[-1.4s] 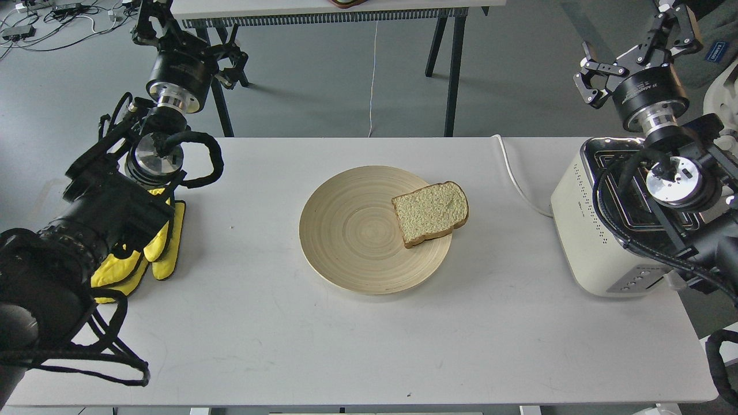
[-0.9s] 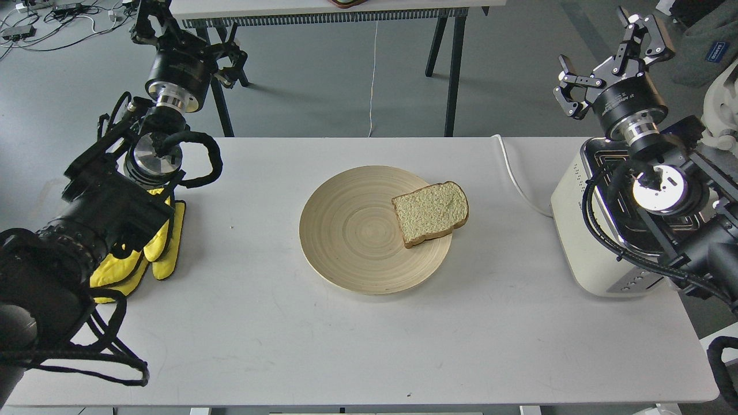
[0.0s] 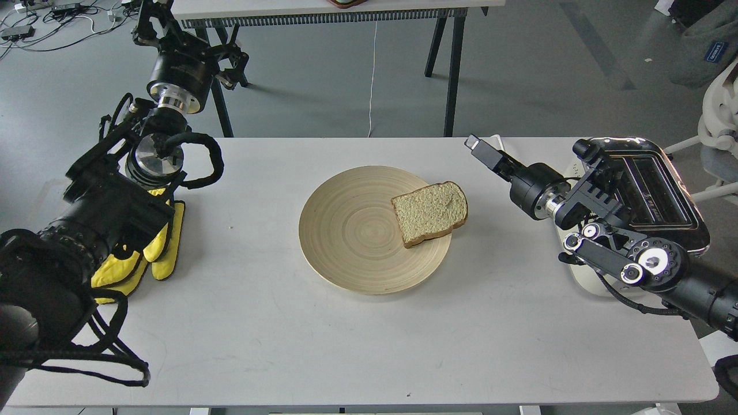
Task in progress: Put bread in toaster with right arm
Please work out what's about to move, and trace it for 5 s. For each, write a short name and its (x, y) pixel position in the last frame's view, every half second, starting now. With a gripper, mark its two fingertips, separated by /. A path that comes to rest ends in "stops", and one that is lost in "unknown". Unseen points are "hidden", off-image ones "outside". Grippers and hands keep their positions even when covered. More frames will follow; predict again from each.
slice of bread: (430, 213) (430, 213) (430, 213) (428, 208) (471, 157) (610, 105) (664, 152) (666, 165) (660, 169) (636, 181) (625, 186)
robot's right gripper: (471, 136)/(493, 151) (451, 188)/(474, 198) (449, 198)/(464, 204) (456, 199)/(457, 199) (492, 146)/(492, 146) (642, 76)/(642, 76) (707, 123)/(708, 123) (700, 138)/(701, 139) (689, 145)/(690, 145) (654, 154)/(688, 155) (670, 56)/(710, 73)

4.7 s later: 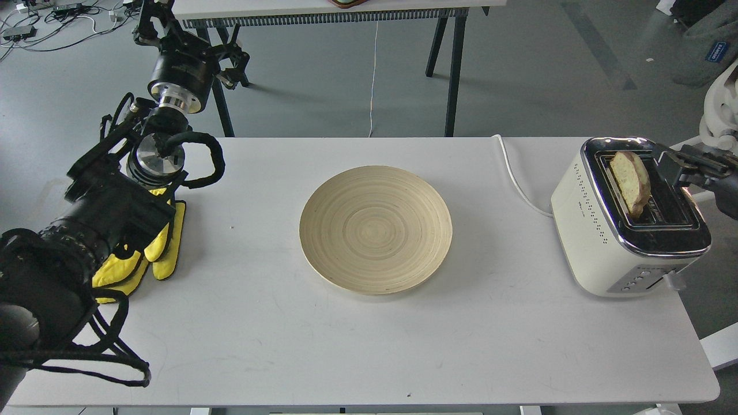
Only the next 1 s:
robot's right gripper: (648, 152)/(698, 154) outside/(704, 32) outside

